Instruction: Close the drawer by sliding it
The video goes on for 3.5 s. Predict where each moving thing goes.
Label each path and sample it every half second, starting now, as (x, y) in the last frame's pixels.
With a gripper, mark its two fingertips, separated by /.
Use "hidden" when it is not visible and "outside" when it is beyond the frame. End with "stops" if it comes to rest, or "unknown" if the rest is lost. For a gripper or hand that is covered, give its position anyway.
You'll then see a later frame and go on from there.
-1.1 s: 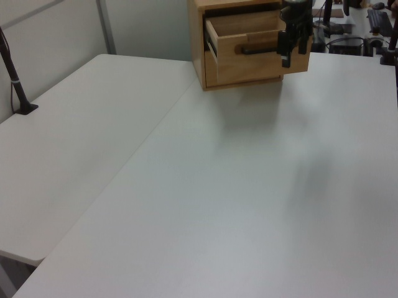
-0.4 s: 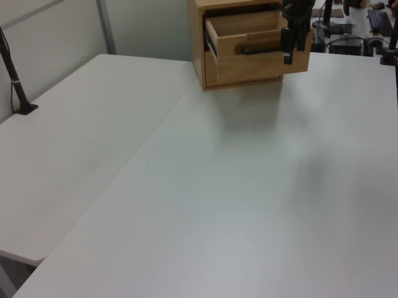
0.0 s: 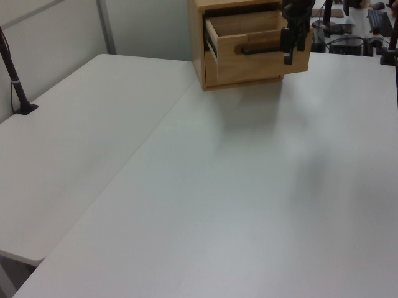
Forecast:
wooden drawer with black handle: (256, 46) (256, 46) (256, 46) (254, 42) (248, 32) (243, 25) stops
gripper: (300, 51)/(289, 64) (298, 58)/(289, 66) (285, 67)/(280, 68) (259, 59)/(257, 59) (250, 41)/(247, 40) (245, 28)/(243, 28) (247, 25)/(244, 24) (248, 23)/(243, 21)

